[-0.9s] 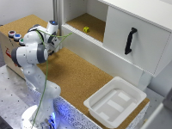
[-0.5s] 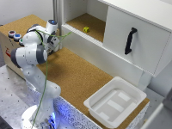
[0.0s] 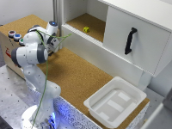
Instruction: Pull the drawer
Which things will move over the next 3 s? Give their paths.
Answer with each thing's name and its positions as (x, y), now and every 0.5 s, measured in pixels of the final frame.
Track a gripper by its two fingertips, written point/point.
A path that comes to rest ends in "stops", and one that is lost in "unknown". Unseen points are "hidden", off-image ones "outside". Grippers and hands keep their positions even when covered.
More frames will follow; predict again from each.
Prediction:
drawer with black handle: (36, 48) (37, 49) (39, 51) (40, 52) (42, 53) (44, 54) (45, 55)
gripper: (51, 51)/(45, 46) (49, 50)/(47, 48) (49, 50)/(48, 48) (52, 51)/(50, 50) (54, 53)/(53, 51) (56, 54)/(55, 53) (58, 56)/(56, 54)

